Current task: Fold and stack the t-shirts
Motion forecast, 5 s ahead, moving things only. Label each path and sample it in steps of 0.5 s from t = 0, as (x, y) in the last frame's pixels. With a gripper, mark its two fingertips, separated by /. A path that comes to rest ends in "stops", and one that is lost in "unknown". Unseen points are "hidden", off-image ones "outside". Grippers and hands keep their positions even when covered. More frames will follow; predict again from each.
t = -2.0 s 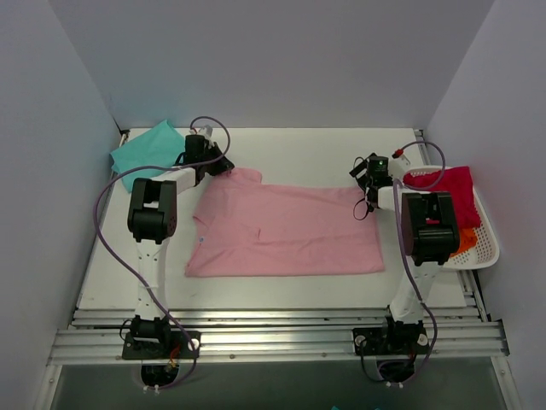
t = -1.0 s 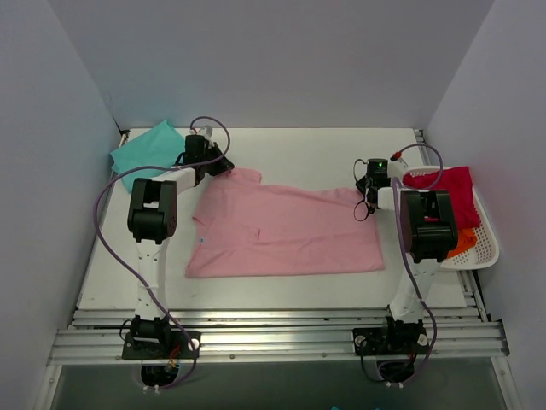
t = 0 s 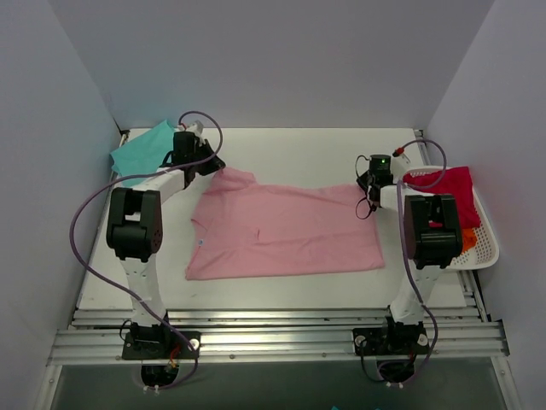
pink t-shirt: (282, 228) (282, 228) (284, 234) (286, 242) (286, 243) (286, 243) (286, 243) (287, 239) (285, 212) (282, 204) (279, 200)
robot's left gripper: (225, 163)/(225, 163) (223, 173)/(223, 173) (216, 189)/(216, 189) (213, 208)/(213, 208) (203, 249)/(225, 241) (197, 251)/(219, 243) (194, 254)/(214, 243) (206, 236)/(206, 236) (219, 179)/(219, 179) (234, 145)/(253, 138) (197, 137)/(224, 127)
robot's right gripper: (362, 179)/(362, 179) (360, 177)/(360, 177) (366, 184)/(366, 184) (372, 202)/(372, 202) (366, 218)/(382, 239) (371, 211)/(388, 233) (367, 204)/(384, 225) (367, 197)/(385, 218) (365, 197)/(382, 217) (367, 197)/(384, 217) (361, 198)/(378, 218)

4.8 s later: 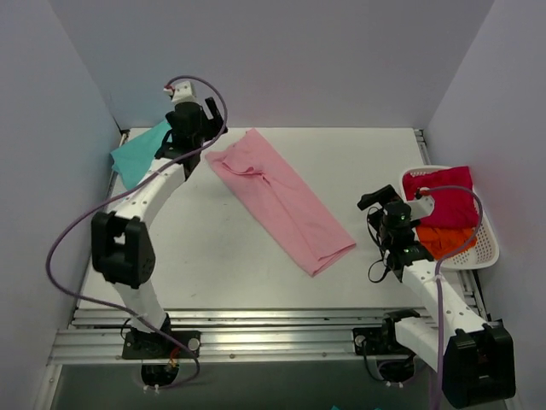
pink t-shirt: (279, 200) (279, 200) (279, 200) (279, 199) (277, 200) (261, 204) (249, 210) stops
robot's left gripper: (197, 129)/(223, 120) (254, 240)/(280, 236) (290, 262)/(313, 255) (302, 266)/(322, 258) (314, 264)/(314, 264) (264, 264)/(264, 264) (223, 277)/(223, 277) (223, 276)/(223, 276) (221, 277)/(221, 277) stops
robot's right gripper: (364, 197)/(381, 217) (358, 200)/(376, 219) (362, 200)/(380, 220) (362, 201)/(381, 220) (363, 200)/(381, 220) (353, 204)/(371, 222) (286, 248)/(309, 255) (271, 270)/(292, 274) (268, 271)/(280, 274) (271, 275)/(271, 275) (280, 276)/(280, 276)

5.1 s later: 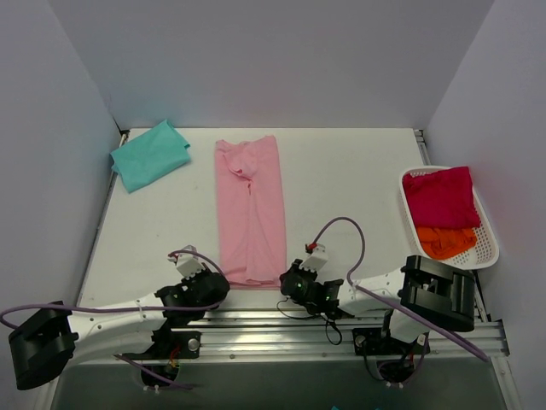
pink t-shirt: (251, 214) (250, 208) (249, 198) (249, 191) (250, 184) (250, 178) stops
robot's left gripper: (219, 279)/(219, 279) (221, 270)/(221, 270) (214, 246)/(215, 246) (222, 218)/(223, 218) (218, 195)/(218, 194) (223, 182)/(223, 182) (215, 183)/(228, 172) (202, 171)/(218, 154) (215, 203)/(233, 188) (216, 223)/(235, 208) (222, 211)/(238, 197)
robot's right gripper: (282, 277)/(282, 277) (279, 263)/(279, 263) (281, 230)/(281, 230) (279, 210)/(279, 210) (276, 184)/(276, 184) (277, 177)/(277, 177) (264, 158)/(281, 165) (264, 149)/(284, 157) (282, 184)/(301, 194) (285, 192)/(304, 201) (280, 190)/(299, 200)

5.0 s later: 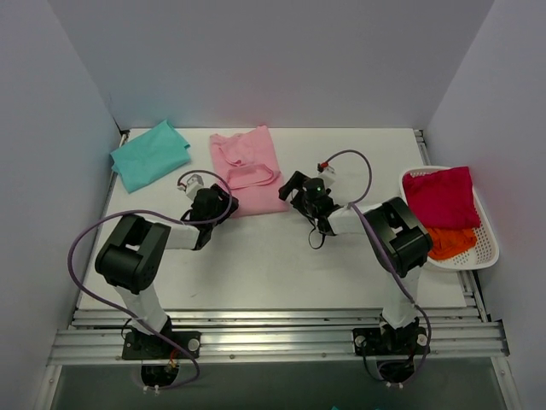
pink t-shirt: (250, 174) (249, 175) (246, 177) (244, 178) (239, 187) (239, 197) (238, 206) (237, 209) (232, 197) (234, 185) (234, 185)
robot's left gripper: (225, 210)/(237, 199) (232, 210)/(232, 210) (231, 210)/(231, 210) (229, 204)/(229, 204) (221, 197)/(221, 197) (218, 214)/(218, 214) (209, 213)/(209, 213) (204, 209)/(205, 209) (199, 182)/(200, 181) (197, 153)/(211, 137) (180, 160)/(199, 145)
robot's right gripper: (280, 190)/(298, 200) (280, 190)/(298, 199) (271, 206)/(280, 211) (274, 213)/(274, 213) (269, 205)/(269, 205) (269, 216)/(269, 216) (259, 202)/(259, 202) (252, 195)/(252, 195) (245, 169)/(245, 169) (267, 138)/(288, 148) (274, 146)/(298, 156)

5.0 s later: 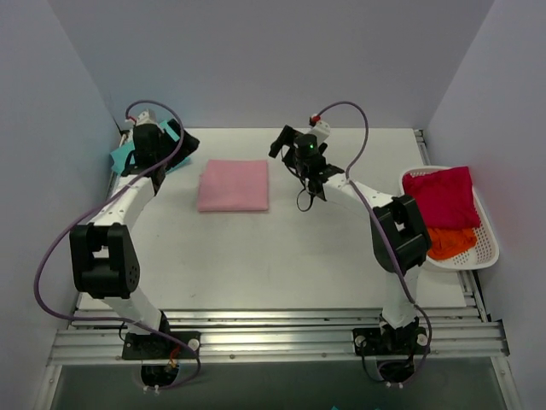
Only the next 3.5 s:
pink t-shirt: (234, 185) (236, 185) (241, 184) (241, 173) (208, 155) (179, 151) (153, 161) (153, 163)
robot's left gripper: (179, 155)/(198, 140) (192, 202)/(210, 189) (214, 193)/(216, 192) (215, 170)/(215, 170) (183, 144)/(183, 144) (153, 134)/(153, 134) (113, 163)/(131, 148) (109, 154)/(132, 137)
robot's right gripper: (273, 144)/(296, 154) (297, 152)/(321, 164) (314, 149)/(337, 163) (331, 149)/(351, 165) (336, 149)/(352, 165) (328, 152)/(343, 167) (312, 153)/(328, 167) (312, 152)/(329, 166)

